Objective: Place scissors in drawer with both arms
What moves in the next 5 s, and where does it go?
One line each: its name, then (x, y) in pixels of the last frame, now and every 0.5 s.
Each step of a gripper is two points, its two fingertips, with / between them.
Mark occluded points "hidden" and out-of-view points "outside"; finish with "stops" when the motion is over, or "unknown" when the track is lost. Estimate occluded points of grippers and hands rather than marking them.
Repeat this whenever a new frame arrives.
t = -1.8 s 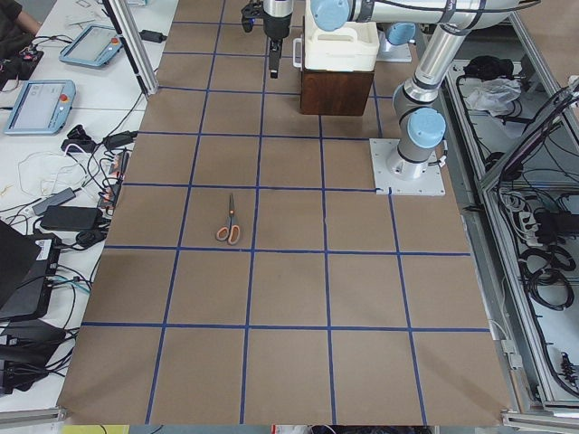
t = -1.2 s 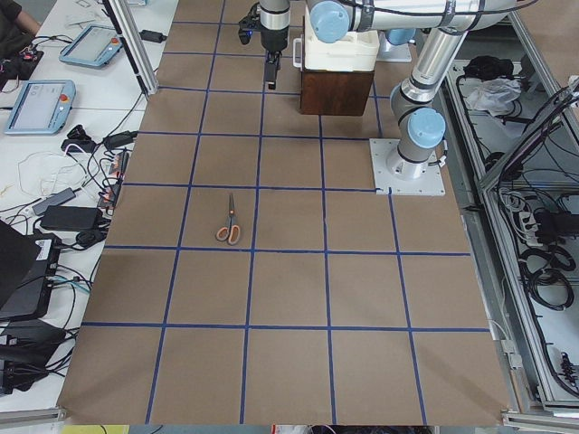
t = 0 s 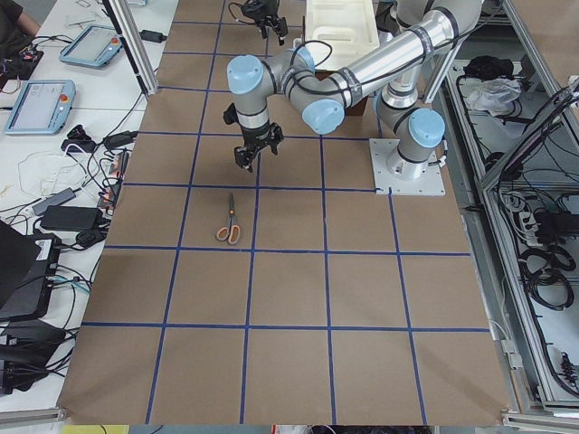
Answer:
orange-handled scissors: (230, 222) (230, 222) (230, 222) (230, 222) (230, 222) (229, 222) (228, 222) (227, 222) (226, 222) (226, 220) (228, 210)
wooden drawer with white handle: (320, 58) (320, 58) (320, 58) (320, 58) (320, 58) (314, 58) (307, 58) (300, 58) (289, 58) (284, 58) (283, 58)
robot's left gripper: (251, 172)/(274, 156) (237, 209)/(263, 200) (228, 228)/(254, 226) (226, 229)/(250, 230) (219, 222)/(243, 221) (218, 221)/(242, 218) (218, 219)/(240, 217) (223, 219)/(235, 218) (225, 218)/(233, 218) (224, 216)/(232, 215) (225, 209)/(233, 209)
robot's right gripper: (282, 47)/(267, 41) (288, 49)/(267, 50) (291, 50)/(270, 54) (297, 49)/(277, 55) (297, 51)/(277, 58) (297, 53)/(277, 60) (289, 55)/(269, 59) (276, 55)/(255, 56) (264, 53)/(243, 51) (257, 52)/(236, 48) (254, 53)/(234, 49)

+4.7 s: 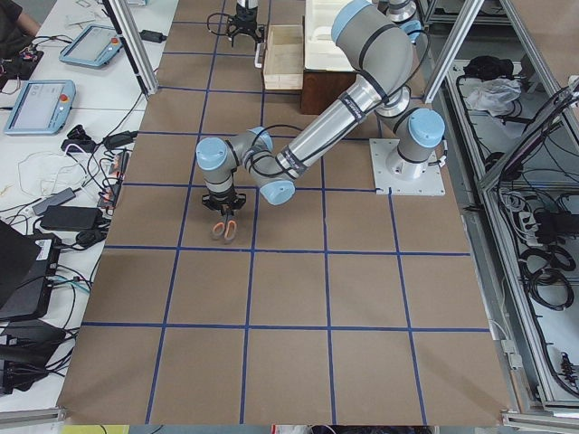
orange-handled scissors: (226, 219) (229, 203) (233, 187) (236, 172) (242, 142) (246, 121) (249, 106) (253, 96) (256, 89) (259, 82) (262, 76)
robot's left gripper: (225, 213)/(233, 213) (226, 205)/(235, 205) (229, 196)/(237, 195) (233, 169)/(242, 168) (239, 140)/(247, 139) (242, 117)/(250, 115) (244, 102)/(253, 100) (246, 95)/(254, 94) (250, 89)/(257, 87) (251, 84)/(259, 81) (254, 78)/(262, 76)
robot's right gripper: (255, 53)/(234, 49) (254, 50)/(233, 47) (254, 48)/(234, 48) (258, 51)/(238, 53) (261, 51)/(242, 55) (262, 52)/(242, 56) (264, 52)/(244, 56) (260, 52)/(240, 55) (258, 53)/(238, 55) (255, 36)/(234, 36) (263, 5)/(244, 0)

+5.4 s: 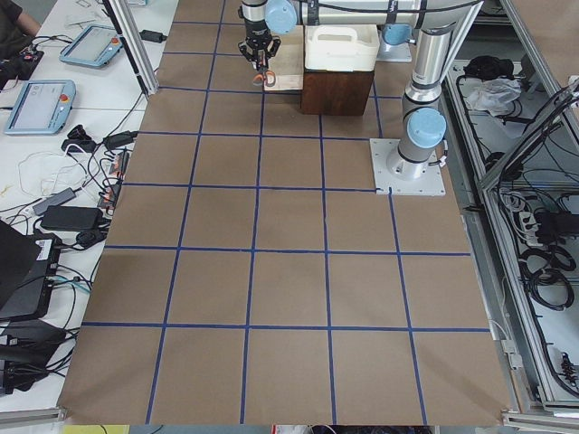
orange-handled scissors: (264, 71) (273, 59) (279, 51) (282, 51) (283, 52) (284, 55) (284, 58) (284, 61) stops
robot's left gripper: (258, 71)/(266, 69) (267, 60)/(275, 59) (276, 50)/(283, 49) (279, 49)/(286, 48) (280, 52)/(287, 51) (280, 55)/(287, 54) (280, 58)/(287, 56) (282, 61)/(289, 60) (281, 62)/(293, 60) (274, 50)/(296, 47) (273, 36)/(295, 30)

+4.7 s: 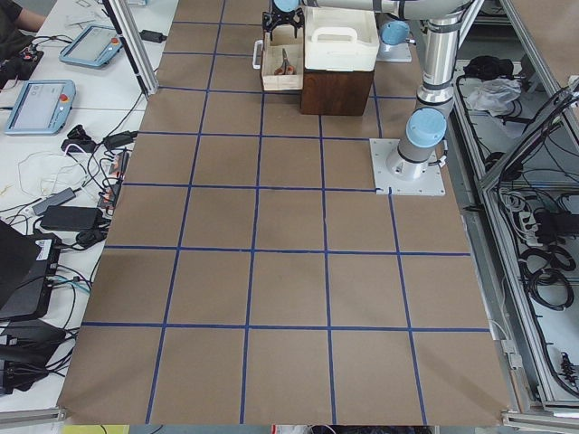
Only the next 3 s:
robot's left gripper: (273, 41)/(295, 38) (273, 42)/(293, 32) (272, 56)/(284, 40) (278, 56)/(283, 39) (281, 62)/(283, 44) stops

